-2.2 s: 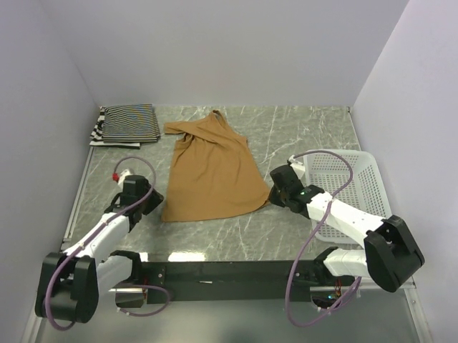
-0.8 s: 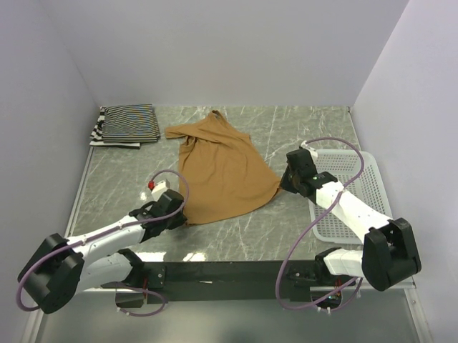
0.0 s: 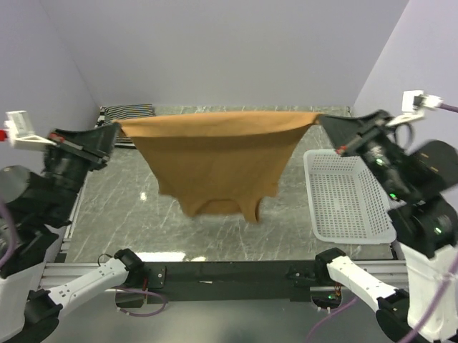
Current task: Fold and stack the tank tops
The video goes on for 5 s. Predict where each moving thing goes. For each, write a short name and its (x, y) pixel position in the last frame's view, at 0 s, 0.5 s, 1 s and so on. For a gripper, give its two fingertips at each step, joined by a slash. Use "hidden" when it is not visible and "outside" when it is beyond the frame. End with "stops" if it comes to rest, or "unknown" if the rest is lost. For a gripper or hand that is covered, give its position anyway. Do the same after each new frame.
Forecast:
brown tank top: (218, 157) (222, 169) (215, 79) (222, 160) (223, 167) (223, 167) (223, 167) (223, 167) (224, 168) (229, 173) (231, 177)
robot's left gripper: (120, 121)/(120, 121) (160, 81)/(160, 81) (143, 51)/(143, 51) (170, 187)/(171, 185) (167, 186)/(169, 183) (149, 133)/(153, 130) (134, 117)/(139, 114) (138, 126)/(142, 123) (145, 139)/(148, 135) (172, 173)/(178, 167) (173, 174)/(179, 169)
robot's right gripper: (318, 112)/(318, 112) (291, 92)/(291, 92) (284, 72)/(284, 72) (280, 197)/(284, 199) (272, 206)/(282, 209) (198, 206)/(203, 206) (170, 213)/(176, 212) (171, 215)/(177, 214) (180, 219)/(180, 219) (208, 239)/(208, 239) (205, 244)/(205, 244)

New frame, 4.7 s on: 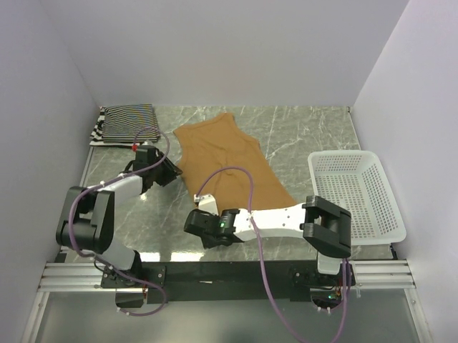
brown tank top: (231, 175) (231, 177) (222, 183) (217, 185) (217, 186) (220, 186) (221, 186) (222, 186) (222, 186) (222, 186) (215, 189)
robot's left gripper: (175, 176)/(181, 171) (175, 172)/(180, 168) (170, 169)/(170, 169) (162, 160)/(162, 160) (178, 152)/(178, 152) (197, 151)/(197, 151) (202, 157)/(202, 157) (203, 158)/(206, 157) (200, 150)/(210, 146) (191, 149)/(191, 149) (191, 152)/(191, 152)
robot's right gripper: (208, 241)/(208, 241) (203, 245)/(203, 245) (185, 251)/(185, 251) (171, 246)/(171, 246) (199, 239)/(199, 239) (213, 238)/(213, 238) (218, 241)/(218, 241) (219, 241)/(219, 241) (220, 236)/(229, 234) (207, 232)/(214, 230) (185, 240)/(191, 238)

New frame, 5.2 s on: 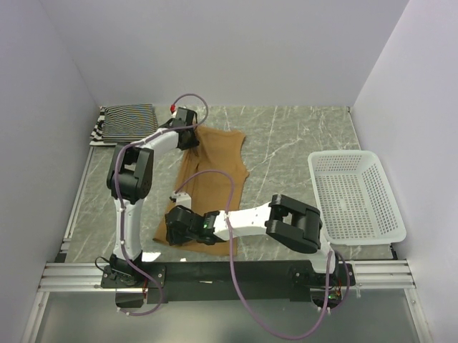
brown tank top: (207, 191) (206, 193) (205, 194) (205, 194) (205, 194) (206, 194) (206, 194) (209, 193) (220, 193) (217, 192) (214, 191)
robot's left gripper: (190, 147)/(195, 145) (187, 114)/(196, 110) (212, 193)/(218, 192) (224, 232)/(232, 233) (232, 252)/(243, 255) (232, 252)/(242, 255) (229, 251)/(239, 254) (238, 253)/(239, 253) (251, 251)/(251, 251) (227, 248)/(227, 248) (213, 248)/(213, 248)
robot's right gripper: (167, 239)/(175, 237) (188, 210)/(200, 209) (248, 179)/(258, 182) (243, 176)/(250, 178) (247, 176)/(247, 176) (247, 176)/(247, 176) (247, 176)/(247, 176) (249, 176)/(249, 176) (262, 176)/(262, 176) (259, 172)/(259, 172) (229, 163)/(229, 163)

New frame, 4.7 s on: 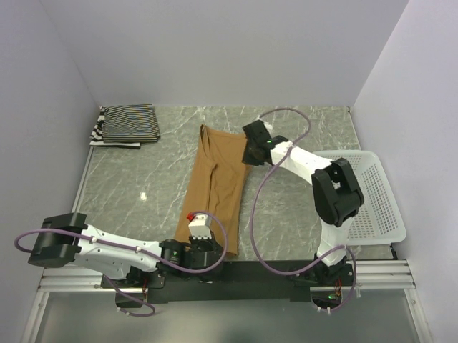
robot's left gripper: (222, 247)/(222, 247) (207, 250)/(207, 250) (200, 251)/(200, 251) (198, 251)/(198, 251) (194, 251)/(200, 250) (190, 212)/(197, 209) (185, 123)/(186, 122) (199, 117)/(200, 117) (204, 120)/(204, 120) (200, 125)/(200, 125) (194, 123)/(194, 123)
robot's right gripper: (246, 162)/(246, 162) (226, 166)/(226, 166) (224, 167)/(224, 167) (216, 165)/(216, 165) (215, 168)/(222, 168) (230, 152)/(236, 153) (253, 140)/(255, 141) (247, 137)/(247, 137) (238, 133)/(238, 133) stops

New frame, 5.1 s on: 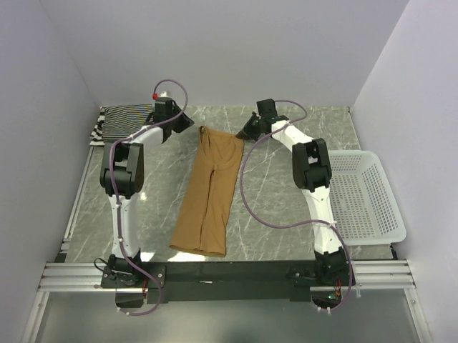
brown tank top: (210, 191) (210, 192) (210, 193) (210, 193) (210, 192) (210, 191) (210, 191) (210, 191) (210, 191) (219, 192) (219, 192)
robot's left gripper: (193, 123)/(194, 123) (204, 127)/(204, 127) (212, 131)/(212, 131) (215, 129)/(215, 128) (215, 120)/(217, 118) (190, 111)/(194, 107) (175, 208)/(179, 205) (166, 227)/(170, 222) (169, 233)/(173, 228) (187, 237)/(194, 232) (197, 252)/(206, 247)
robot's right gripper: (237, 136)/(237, 136) (238, 136)/(238, 136) (239, 136)/(239, 136) (238, 135)/(238, 135) (241, 125)/(243, 127) (252, 120)/(260, 126) (238, 232)/(247, 233) (220, 252)/(228, 255) (225, 254)/(225, 254) (254, 246)/(254, 246) (245, 252)/(245, 252)

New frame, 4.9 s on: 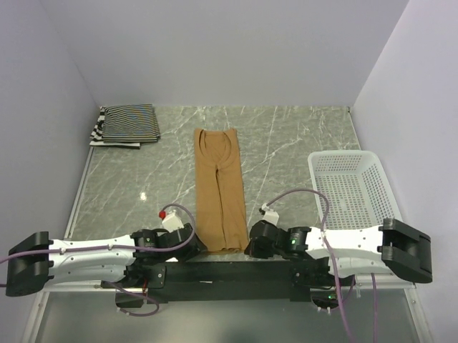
brown tank top: (219, 192) (220, 194) (223, 198) (222, 188) (220, 173) stops
robot's left gripper: (197, 252)/(206, 248) (198, 250)/(198, 250) (204, 254)/(204, 254) (202, 222)/(202, 222) (196, 167)/(200, 165) (189, 164)/(198, 159) (186, 202)/(196, 196) (189, 204)/(196, 199) (194, 203)/(199, 199) (196, 206)/(203, 201) (196, 209)/(201, 204)
robot's right gripper: (246, 252)/(246, 252) (251, 253)/(251, 253) (251, 260)/(251, 260) (248, 225)/(248, 225) (237, 174)/(243, 174) (241, 180)/(250, 181) (242, 200)/(252, 202) (239, 201)/(248, 203) (238, 205)/(246, 206) (237, 208)/(242, 209) (239, 209)/(239, 209)

